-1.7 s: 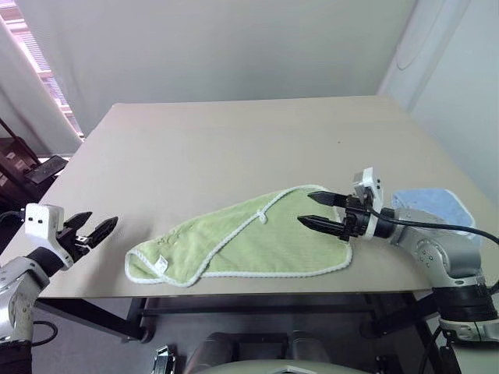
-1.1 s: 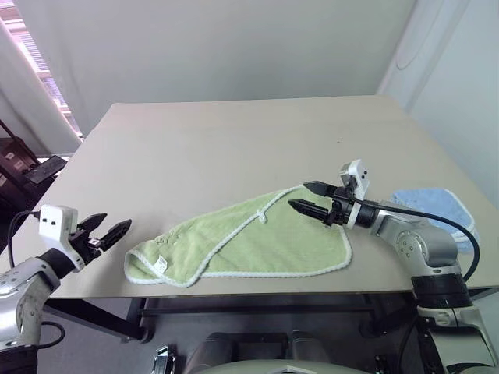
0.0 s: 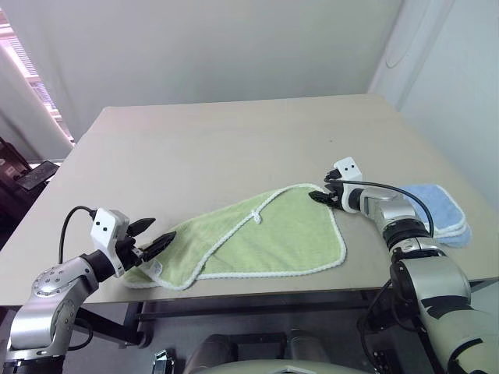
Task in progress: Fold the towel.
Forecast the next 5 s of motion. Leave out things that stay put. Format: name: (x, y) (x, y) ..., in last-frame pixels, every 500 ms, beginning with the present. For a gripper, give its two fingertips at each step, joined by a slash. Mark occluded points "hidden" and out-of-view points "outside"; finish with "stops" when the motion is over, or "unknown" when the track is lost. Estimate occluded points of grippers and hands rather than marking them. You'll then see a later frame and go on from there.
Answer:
green towel: (245, 239) (248, 234) (250, 228) (253, 199) (257, 172) (257, 165) (257, 166) (257, 168) (258, 172) stops
left gripper: (155, 219)/(176, 231) (162, 225)/(182, 241) (169, 231)/(187, 250) (181, 228)/(199, 248) (191, 226)/(208, 247) (205, 233)/(220, 256) (215, 239)/(226, 258) (208, 237)/(219, 251) (194, 233)/(205, 243) (188, 232)/(198, 240) (179, 222)/(186, 228)
right gripper: (324, 186)/(309, 194) (316, 170)/(307, 175) (308, 153)/(305, 156) (301, 108)/(299, 111) (297, 65)/(295, 68) (295, 53)/(292, 56) (296, 55)/(293, 58) (298, 61)/(296, 64) (303, 71)/(300, 74) (306, 80)/(304, 82) (310, 83)/(308, 85)

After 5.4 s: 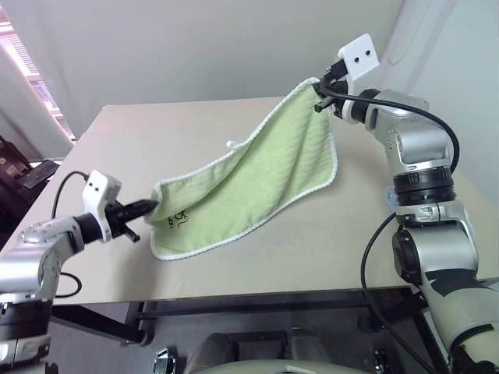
green towel: (252, 178) (229, 121) (253, 141) (243, 197) (242, 225) stops
left gripper: (156, 202)/(158, 204) (126, 95)/(128, 98) (156, 146)/(157, 148) (141, 208)/(143, 211) (126, 251)/(128, 254) (130, 242)/(133, 245) (140, 224)/(142, 227) (144, 210)/(149, 213) (129, 202)/(143, 209) (118, 195)/(141, 206) (133, 201)/(155, 214)
right gripper: (315, 83)/(313, 85) (324, 69)/(322, 72) (338, 93)/(335, 95) (341, 181)/(338, 185) (349, 225)/(345, 230) (343, 222)/(339, 227) (334, 212)/(330, 217) (328, 204)/(323, 209) (330, 193)/(319, 201) (331, 183)/(315, 195) (329, 185)/(313, 196)

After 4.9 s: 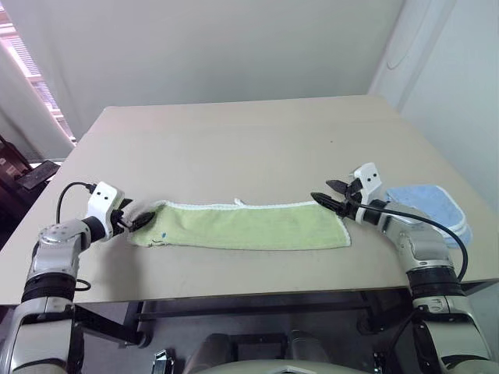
green towel: (239, 226) (239, 226) (239, 226) (238, 226) (238, 226) (247, 227) (268, 229) (269, 229) (249, 230) stops
left gripper: (133, 200)/(155, 213) (135, 204)/(156, 217) (158, 209)/(177, 228) (187, 214)/(202, 236) (191, 214)/(207, 237) (188, 214)/(204, 237) (186, 212)/(202, 235) (185, 212)/(201, 234) (185, 213)/(201, 235) (183, 212)/(200, 234) (176, 210)/(193, 231)
right gripper: (326, 182)/(310, 194) (340, 199)/(326, 204) (351, 223)/(345, 216) (340, 251)/(335, 240) (336, 242)/(328, 227) (349, 240)/(342, 230) (365, 229)/(362, 227) (341, 220)/(338, 219) (281, 234)/(279, 233) (267, 243)/(265, 242) (271, 234)/(268, 233)

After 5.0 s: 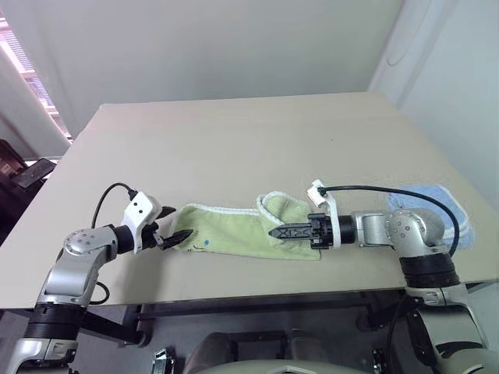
left gripper: (176, 210)/(193, 231) (176, 211)/(194, 233) (176, 214)/(193, 235) (175, 213)/(192, 234) (218, 187)/(228, 201) (265, 217)/(268, 221) (257, 237)/(260, 240) (245, 218)/(249, 228) (173, 224)/(190, 233) (157, 239)/(166, 238) (163, 247)/(173, 231)
right gripper: (271, 234)/(268, 233) (268, 233)/(264, 235) (270, 228)/(264, 233) (266, 213)/(257, 225) (278, 199)/(272, 207) (280, 215)/(278, 218) (278, 221)/(276, 223) (278, 226)/(275, 229) (265, 205)/(259, 217) (253, 201)/(246, 212) (259, 204)/(252, 219)

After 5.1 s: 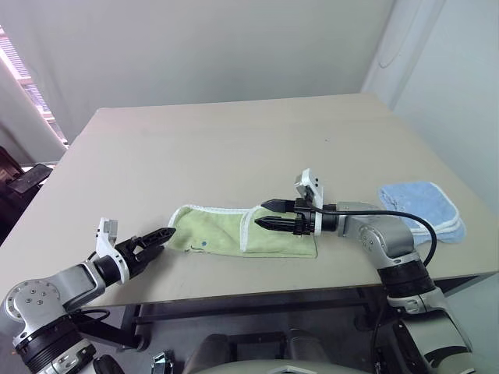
green towel: (242, 231) (249, 232) (251, 232) (237, 231) (253, 226) (271, 226) (272, 232) stops
left gripper: (165, 248)/(175, 229) (173, 244)/(186, 223) (190, 240)/(196, 233) (175, 231)/(179, 226) (205, 200)/(207, 199) (270, 219)/(272, 219) (289, 242)/(292, 244) (284, 235)/(287, 237) (275, 222)/(277, 225) (266, 210)/(268, 213) (263, 228)/(265, 233)
right gripper: (261, 204)/(254, 221) (265, 206)/(258, 222) (267, 205)/(260, 221) (274, 213)/(266, 228) (288, 207)/(281, 224) (317, 210)/(306, 224) (332, 215)/(320, 228) (318, 216)/(309, 226) (299, 216)/(294, 223) (281, 217)/(278, 220) (282, 235)/(279, 238)

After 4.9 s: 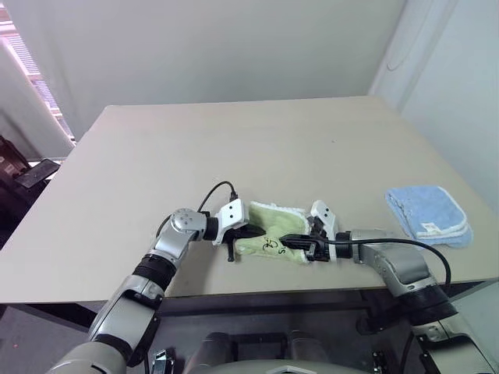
green towel: (274, 231) (274, 231) (276, 231) (276, 231) (282, 232) (282, 226) (261, 209) (241, 192) (186, 182) (110, 191) (110, 193)
left gripper: (264, 230)/(266, 233) (260, 220)/(264, 235) (217, 206)/(230, 221) (241, 227)/(248, 230) (260, 235)/(267, 234) (271, 232)/(276, 231) (250, 214)/(254, 213) (229, 196)/(232, 194) (177, 187)/(179, 184) (107, 199)/(108, 195) (115, 202)/(116, 197)
right gripper: (281, 237)/(279, 239) (282, 230)/(280, 233) (289, 199)/(279, 217) (301, 199)/(291, 208) (312, 208)/(301, 217) (313, 207)/(302, 215) (314, 205)/(303, 212) (315, 203)/(304, 208) (310, 200)/(300, 206) (295, 203)/(285, 213) (295, 203)/(285, 215)

